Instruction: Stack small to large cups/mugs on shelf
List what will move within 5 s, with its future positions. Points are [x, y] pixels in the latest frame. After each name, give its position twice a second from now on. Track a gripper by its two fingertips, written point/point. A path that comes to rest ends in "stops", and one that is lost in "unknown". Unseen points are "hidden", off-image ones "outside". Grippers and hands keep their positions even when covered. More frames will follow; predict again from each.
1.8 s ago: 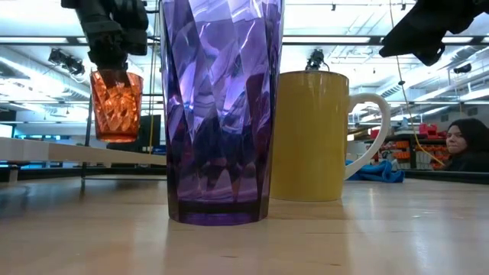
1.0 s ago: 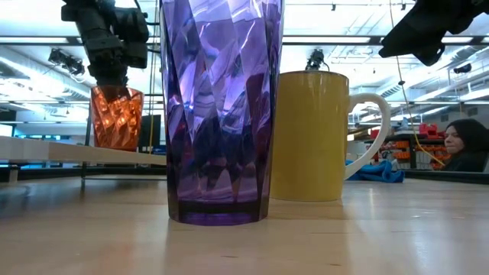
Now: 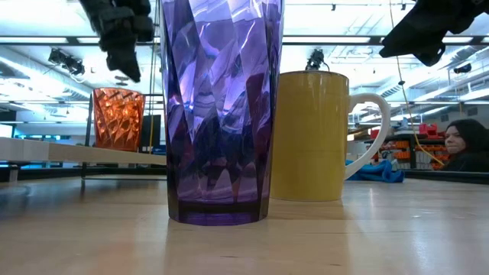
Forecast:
yellow mug with white handle: [318, 136] [318, 136] [318, 136] [318, 136] [318, 136] [318, 136] [318, 136] [319, 136] [325, 132] [324, 100] [281, 27]
robot's left gripper: [143, 82]/[143, 78] [182, 19]/[181, 9] [239, 25]/[237, 14] [271, 68]/[270, 61] [277, 85]/[279, 79] [270, 83]/[277, 75] [268, 93]/[279, 86] [273, 109]/[286, 103] [279, 116]/[287, 112] [296, 89]/[298, 88] [257, 29]/[259, 28]
robot's right gripper: [383, 48]/[381, 56] [385, 47]/[382, 56] [388, 49]/[385, 58] [393, 56]/[391, 65] [396, 59]/[394, 68] [403, 63]/[400, 72] [411, 73]/[408, 81] [413, 74]/[408, 81] stops

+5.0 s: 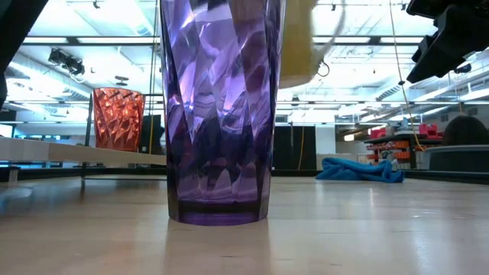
yellow mug with white handle: [281, 27] [256, 21] [212, 21] [119, 57] [80, 86] [74, 94] [73, 97] stops
robot's left gripper: [257, 29]/[259, 28] [235, 25]/[236, 24] [187, 28]/[188, 28] [99, 44]/[101, 43] [78, 73]/[79, 73] [65, 84]/[66, 84] [66, 86]/[68, 85] [61, 87]/[71, 84] [75, 73]/[86, 68] outside outside
robot's right gripper: [414, 76]/[409, 82] [418, 75]/[412, 81] [430, 70]/[422, 77] [430, 70]/[421, 77] [427, 70]/[419, 77] [427, 73]/[419, 80] [430, 87]/[423, 92] stops

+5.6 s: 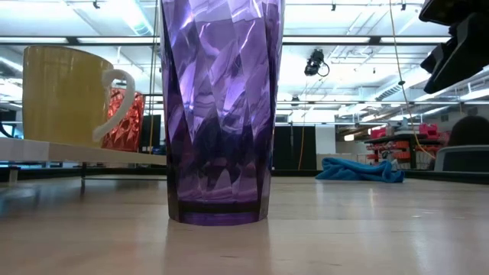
tall purple faceted tumbler: [221, 105] [221, 105] [221, 105] [221, 105] [221, 105] [221, 105] [221, 105] [220, 104] [226, 84] [242, 39] [250, 3]
robot's left gripper: outside outside outside [223, 6]/outside [216, 25]/[225, 16] [216, 44]/[226, 35] [219, 56]/[229, 48] [218, 59]/[224, 55] [215, 42]/[215, 42] outside outside

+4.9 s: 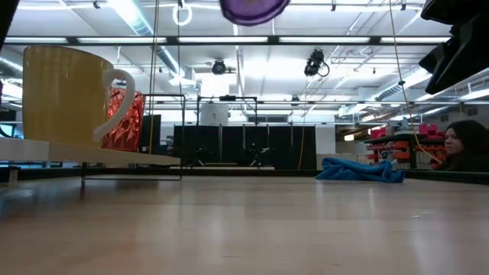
tall purple faceted tumbler: [254, 3] [219, 4] [125, 14] [67, 26] [9, 38] [12, 52] [6, 53] [5, 55] [6, 57] stops
robot's right gripper: [436, 89]/[428, 94] [437, 90]/[428, 95] [437, 90]/[428, 95] [437, 90]/[428, 95] [437, 90]/[428, 95] [437, 90]/[428, 95] [437, 90]/[428, 95] [437, 90]/[428, 95] [444, 88]/[433, 93] stops

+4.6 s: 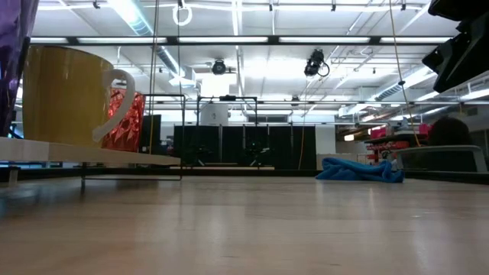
robot's right gripper: [446, 86]/[436, 92] [446, 86]/[435, 92] [446, 86]/[435, 92] [446, 86]/[436, 92] [407, 85]/[404, 90] [376, 50]/[375, 59] [371, 23]/[371, 23] outside outside outside outside

